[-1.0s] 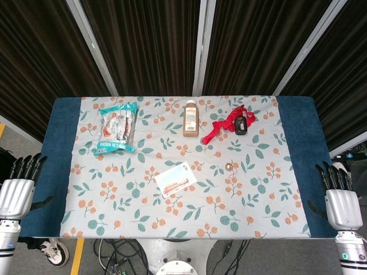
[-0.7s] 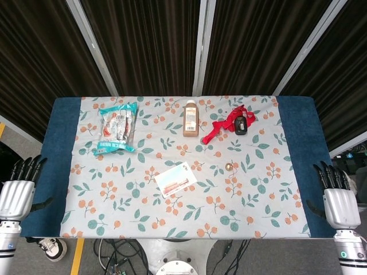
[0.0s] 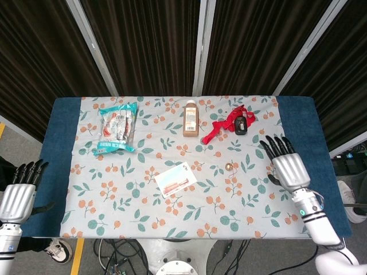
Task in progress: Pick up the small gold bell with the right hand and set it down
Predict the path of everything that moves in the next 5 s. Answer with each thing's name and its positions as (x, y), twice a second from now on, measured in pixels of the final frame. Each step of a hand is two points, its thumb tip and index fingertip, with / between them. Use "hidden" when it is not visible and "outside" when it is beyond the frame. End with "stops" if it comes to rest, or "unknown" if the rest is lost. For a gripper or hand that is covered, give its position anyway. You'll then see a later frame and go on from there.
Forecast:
right robot hand: (269, 175)/(260, 141) (241, 168)/(231, 140) (237, 172)/(225, 142) (232, 170)/(223, 148) (231, 169)/(224, 153) (231, 168)/(227, 158) (231, 167)/(228, 160) (230, 165)/(228, 162) stops

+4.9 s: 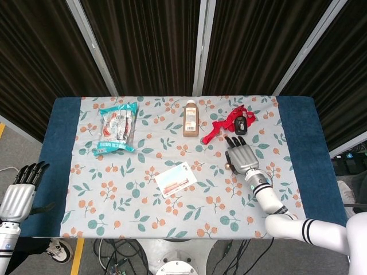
small gold bell: (228, 166) (221, 161) (218, 151) (220, 147) (224, 143) (226, 143) (225, 157) (230, 145) (230, 146) (231, 159) (234, 167)
right robot hand: (230, 165)/(229, 163) (224, 161)/(223, 158) (223, 151)/(222, 149) (225, 148)/(224, 145) (229, 144)/(228, 142) (232, 144)/(231, 142) (229, 157)/(228, 155) (235, 146)/(234, 144) (235, 147)/(234, 145) (235, 159)/(234, 157) (236, 166)/(235, 164)

